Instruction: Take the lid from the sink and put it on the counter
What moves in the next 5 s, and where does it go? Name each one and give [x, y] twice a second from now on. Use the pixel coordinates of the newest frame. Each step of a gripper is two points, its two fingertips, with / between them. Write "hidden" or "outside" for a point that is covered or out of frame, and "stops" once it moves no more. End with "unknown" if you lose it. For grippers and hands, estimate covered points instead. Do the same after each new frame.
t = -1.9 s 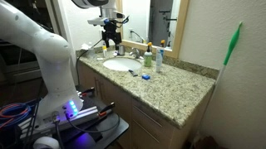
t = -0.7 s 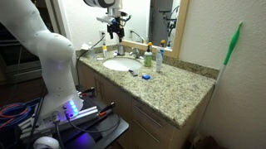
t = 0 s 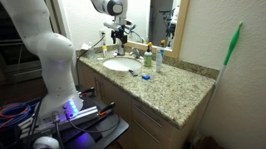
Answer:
gripper: [123, 47]/[115, 44] [124, 50]/[117, 47] [120, 63]/[113, 60] [120, 63]/[113, 60] [118, 64]/[111, 59] [118, 66]/[112, 62] [118, 67]/[112, 62] [121, 70]/[115, 66] [121, 72]/[116, 68] [119, 75]/[114, 71] [119, 74]/[114, 71]

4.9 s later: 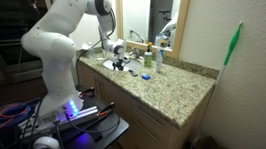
small clear lid: hidden hidden hidden hidden hidden hidden hidden [115, 65] [113, 62] [109, 59] [105, 56]
gripper: [119, 74]/[114, 71] [120, 75]/[115, 71] [120, 75]/[116, 71] [120, 75]/[117, 72] [119, 75]/[115, 72] [120, 75]/[117, 73] [119, 75]/[118, 74] [118, 68]/[116, 67] [115, 60]/[113, 59] [112, 59]/[109, 58] [107, 56]/[104, 55]

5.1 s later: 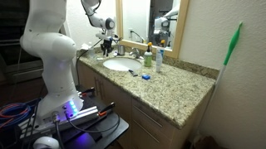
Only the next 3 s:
small clear lid: [105, 56] [103, 60] [102, 58] [101, 58] [99, 58] [97, 58] [96, 58]
gripper: [107, 56]/[105, 55] [104, 60]/[102, 59] [103, 58]/[101, 58] [103, 58]/[100, 57] [100, 57]/[97, 57] stops

